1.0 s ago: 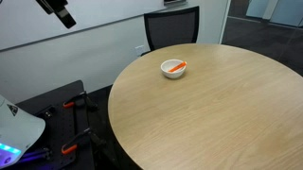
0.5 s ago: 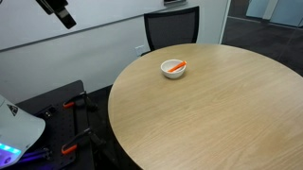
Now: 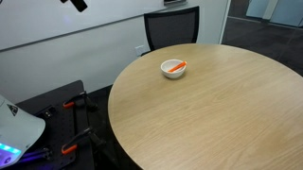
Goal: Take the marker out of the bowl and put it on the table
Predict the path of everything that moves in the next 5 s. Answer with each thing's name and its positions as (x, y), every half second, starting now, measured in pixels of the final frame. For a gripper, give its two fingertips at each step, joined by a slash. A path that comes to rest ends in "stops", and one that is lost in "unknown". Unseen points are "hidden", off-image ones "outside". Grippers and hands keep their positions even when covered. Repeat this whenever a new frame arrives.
gripper: (85, 8)/(68, 1) (111, 2)/outside (139, 8)/(129, 1) (157, 26)/(151, 17) (165, 42)/(160, 32) (166, 54)/(163, 44) (166, 55)/(163, 45) (166, 60)/(163, 49) (169, 66)/(166, 55) (173, 67)/(170, 58) (177, 67)/(174, 60)

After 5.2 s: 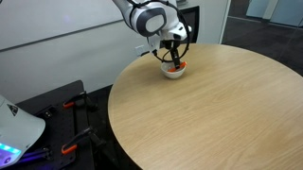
orange marker: (178, 67) (176, 67) (176, 66) (172, 64) (168, 63) (165, 72) (167, 79) (170, 87) (169, 92) stops
gripper: (178, 68)/(176, 61) (178, 67)/(177, 65) (178, 66)/(177, 64) (176, 61)/(175, 59) (170, 63)/(170, 61) (167, 74)/(167, 71) (168, 81)/(169, 78) (172, 89)/(172, 86) (170, 93)/(172, 84) (165, 88)/(170, 74) (154, 80)/(161, 67)

